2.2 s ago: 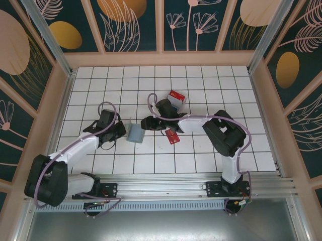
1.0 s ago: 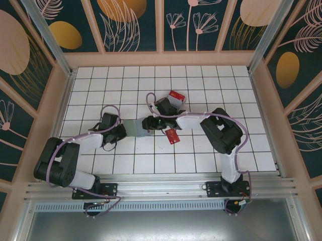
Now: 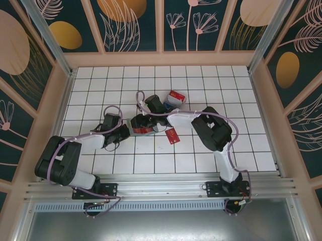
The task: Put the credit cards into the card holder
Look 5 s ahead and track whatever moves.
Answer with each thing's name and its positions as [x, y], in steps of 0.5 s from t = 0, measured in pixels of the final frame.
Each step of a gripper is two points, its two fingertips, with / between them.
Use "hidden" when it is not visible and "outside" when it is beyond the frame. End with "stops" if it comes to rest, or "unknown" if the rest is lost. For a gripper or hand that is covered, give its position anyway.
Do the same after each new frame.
robot's left gripper: [128, 134]/[129, 133] [130, 127]/[131, 127] [140, 118]/[141, 118] [135, 128]/[135, 128] [131, 133]/[131, 133] [131, 133]/[131, 133] [131, 133]/[131, 133] [131, 133]/[132, 133] [132, 135]/[133, 134] [133, 138]/[134, 138] [133, 137]/[134, 137]
robot's right gripper: [131, 126]/[135, 125] [141, 124]/[146, 124] [153, 116]/[158, 118] [147, 117]/[152, 118] [145, 122]/[151, 123] [146, 122]/[152, 122] [146, 122]/[152, 122] [147, 121]/[153, 121] [146, 121]/[152, 121] [136, 124]/[142, 125] [134, 131]/[138, 132]

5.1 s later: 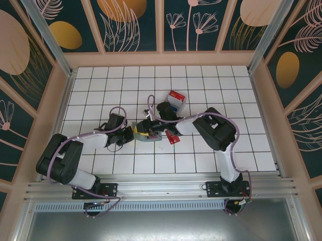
robot's right gripper: [134, 131]/[138, 132] [151, 112]/[156, 114] [154, 131]/[160, 132] [151, 130]/[157, 130] [151, 130]/[158, 130] [145, 129]/[152, 129] [134, 127]/[138, 127] [143, 126]/[149, 127] [150, 130]/[157, 129] [151, 131]/[159, 130] [147, 129]/[154, 128]

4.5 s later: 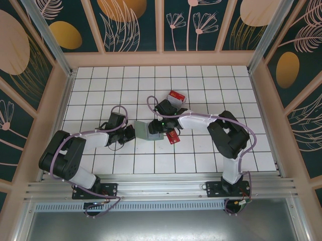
robot's left gripper: [136, 136]/[136, 135] [136, 136]/[136, 135] [136, 136]/[137, 135] [136, 135]/[137, 135] [130, 137]/[137, 133] [126, 125]/[132, 122] [139, 127]/[143, 126] [141, 132]/[144, 130] [142, 131]/[145, 130] [133, 128]/[139, 126] [134, 130]/[139, 128]
robot's right gripper: [151, 131]/[159, 130] [147, 129]/[154, 128] [143, 127]/[150, 127] [136, 130]/[143, 129] [145, 128]/[152, 128] [152, 120]/[159, 121] [157, 123]/[164, 123] [156, 124]/[163, 125] [145, 124]/[152, 124] [144, 127]/[151, 127] [144, 124]/[148, 126]

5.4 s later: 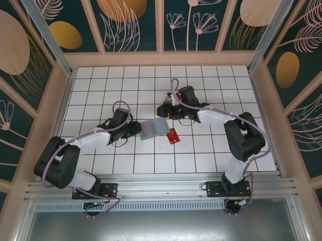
red credit card: [177, 96] [177, 96] [177, 96] [177, 96] [178, 95] [178, 95] [179, 93] [179, 93] [178, 92] [176, 92] [171, 105]
robot's left gripper: [134, 130]/[140, 128] [143, 109]/[150, 106] [157, 99]/[163, 97] [159, 102]/[165, 100] [160, 102]/[166, 100] [160, 102]/[166, 100] [160, 102]/[166, 100] [160, 102]/[166, 100] [160, 102]/[166, 100] [159, 104]/[165, 102] [152, 101]/[159, 100]
robot's right gripper: [156, 113]/[162, 114] [183, 95]/[193, 95] [180, 96]/[189, 96] [177, 96]/[187, 95] [178, 96]/[187, 94] [179, 94]/[187, 93] [181, 93]/[185, 92] [182, 92]/[185, 91] [183, 90]/[183, 90] [182, 89]/[182, 89] [177, 106]/[178, 106]

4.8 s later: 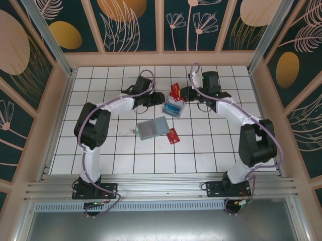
red credit card: [176, 92] [165, 125] [159, 126] [156, 127] [156, 128] [156, 127] [155, 126] [154, 128] [153, 129] [150, 129] [147, 130]
robot's left gripper: [157, 102]/[163, 100] [141, 121]/[148, 119] [137, 131]/[141, 130] stops
robot's right gripper: [179, 92]/[180, 92] [168, 124]/[168, 124] [162, 125]/[162, 125] [157, 126]/[157, 126] [160, 127]/[161, 127] [158, 126]/[158, 126] [157, 125]/[157, 125] [157, 128]/[157, 128] [156, 129]/[156, 129] [153, 128]/[154, 128] [150, 129]/[150, 129]

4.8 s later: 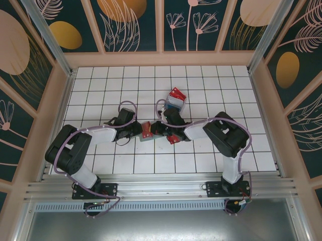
pale green card holder: [154, 130] [153, 130] [153, 130] [149, 126] [145, 123] [143, 125] hidden hidden [143, 126] stops
red credit card: [173, 136] [173, 136] hidden [172, 136] [172, 136] [172, 136] [172, 136] [174, 135] [175, 133] [179, 130] [184, 128]
robot's left gripper: [138, 130]/[141, 129] [137, 131]/[139, 130] [133, 117]/[138, 116] [134, 128]/[136, 127] [140, 137]/[142, 136] [146, 132]/[152, 130] [146, 130]/[153, 128] [146, 129]/[153, 127] [147, 129]/[154, 128] [150, 125]/[156, 123] [149, 124]/[156, 123]
robot's right gripper: [150, 129]/[150, 129] [150, 129]/[155, 129] [158, 131]/[161, 131] [157, 132]/[159, 132] [143, 117]/[145, 117] [168, 112]/[176, 112] [167, 136]/[179, 132] [169, 134]/[180, 130] [183, 128]/[193, 128] [175, 131]/[188, 128] [192, 125]/[205, 125]

